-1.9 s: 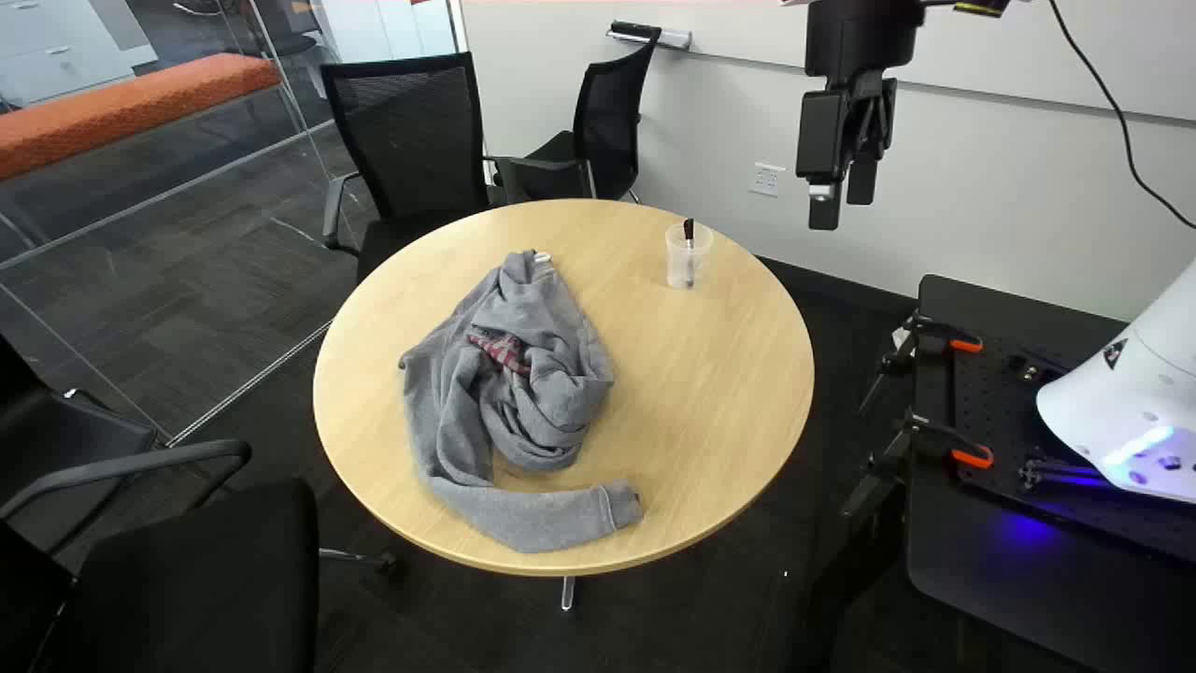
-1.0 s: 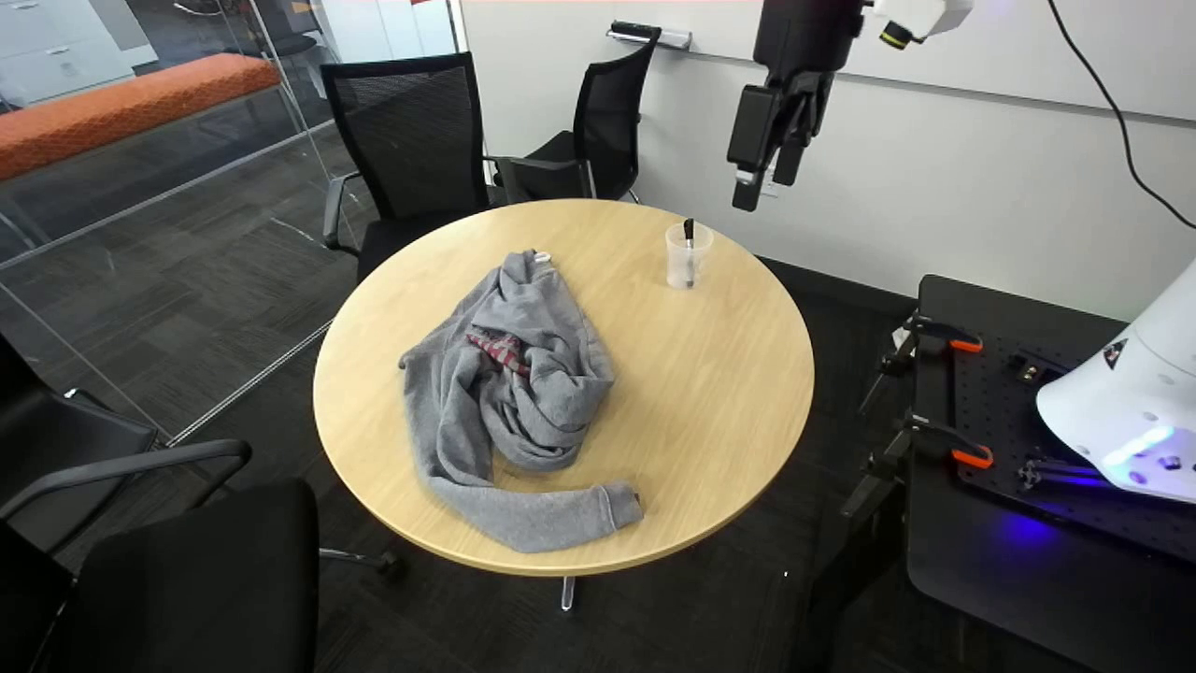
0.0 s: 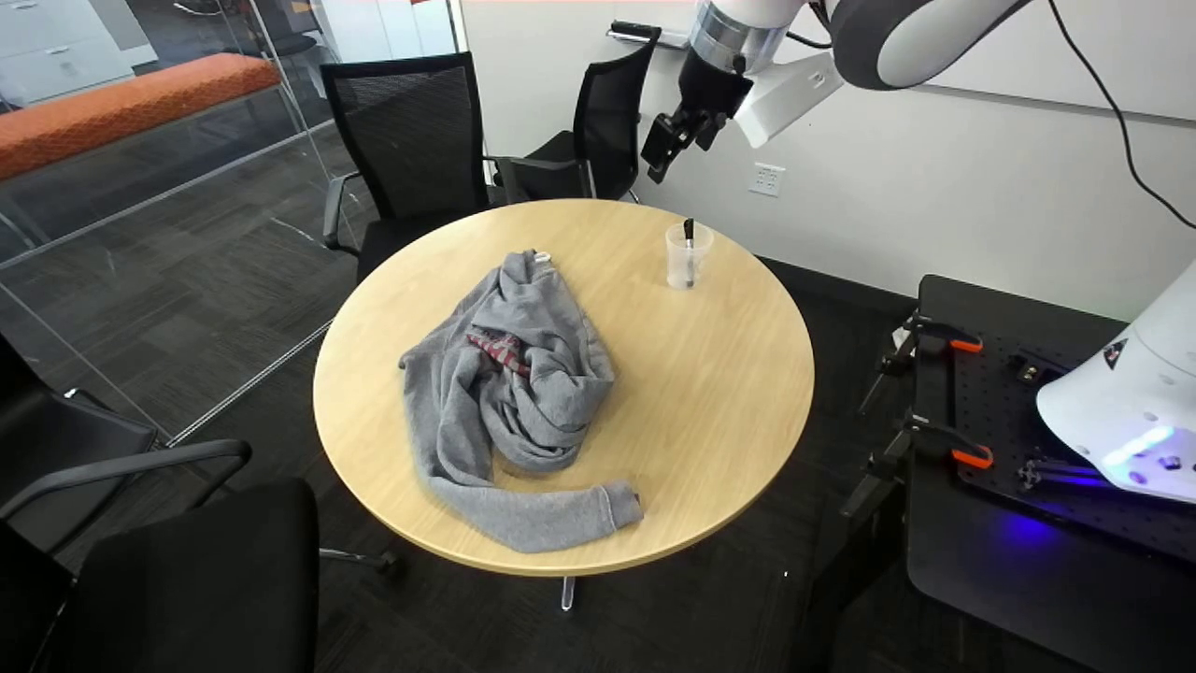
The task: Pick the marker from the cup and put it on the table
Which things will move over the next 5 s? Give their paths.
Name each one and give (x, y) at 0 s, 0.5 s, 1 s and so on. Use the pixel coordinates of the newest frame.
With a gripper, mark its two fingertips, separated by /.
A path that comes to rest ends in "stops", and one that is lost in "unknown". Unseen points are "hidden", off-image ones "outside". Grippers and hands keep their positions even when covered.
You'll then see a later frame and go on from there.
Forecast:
gripper: (697, 145)/(654, 175) (692, 111)/(638, 132) (692, 148)/(633, 161) (692, 152)/(634, 164) (706, 140)/(648, 146) (706, 142)/(652, 140) (711, 158)/(661, 155) (723, 176)/(675, 175) (716, 190)/(684, 190) (720, 206)/(685, 209) (711, 214)/(679, 221)

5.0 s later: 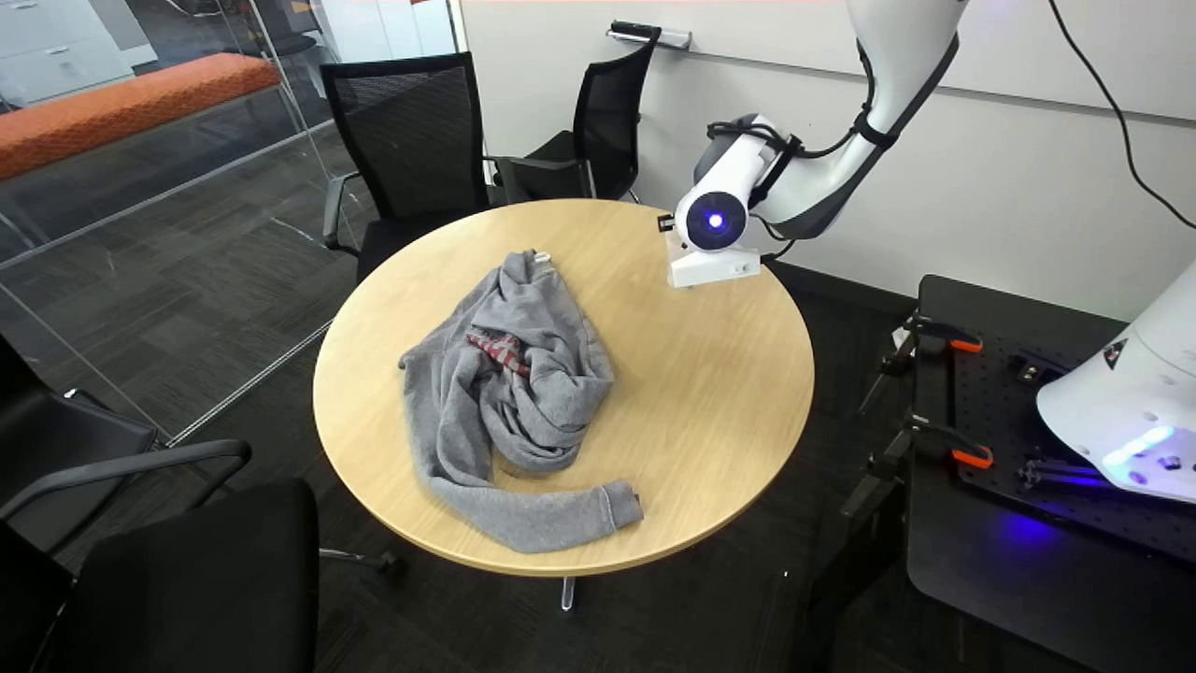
black and white marker: (690, 252) hidden hidden hidden hidden hidden (690, 252) (687, 250) (679, 244) (672, 238) (671, 228)
gripper: (711, 214)/(679, 221) (704, 218)/(671, 228) (702, 219)/(671, 229) (708, 224)/(677, 235) (705, 223)/(675, 233) (700, 226)/(671, 235) (700, 225)/(672, 232) (695, 229)/(678, 233) (690, 230)/(680, 232) (676, 217)/(666, 219) (684, 177)/(673, 179)

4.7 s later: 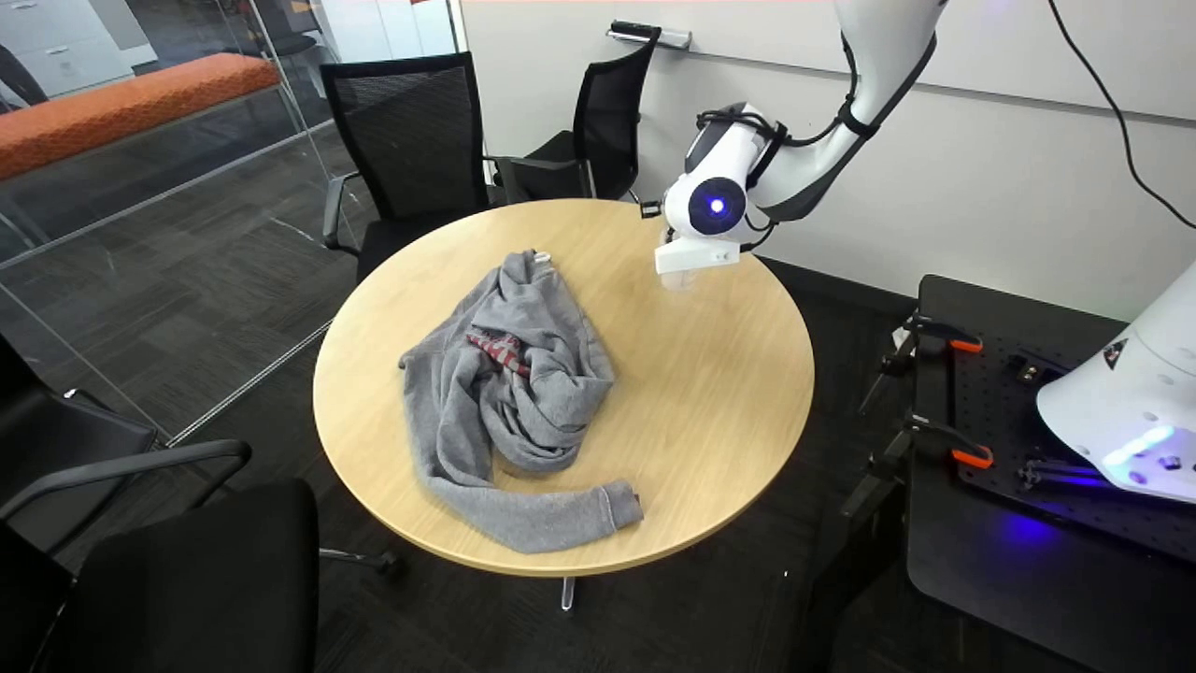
black and white marker: (669, 236) (671, 225) (674, 214) (687, 230) (697, 263) (698, 274) (695, 289) (692, 311) (689, 333) stops
gripper: (674, 206)/(664, 207) (690, 159)/(678, 161) (681, 155)/(669, 157) (687, 193)/(675, 197) (693, 232)/(683, 238) (690, 239)/(680, 245) (686, 260)/(676, 267) (682, 290)/(674, 297) (676, 310)/(668, 318) (674, 301)/(657, 322) (667, 268)/(636, 305)

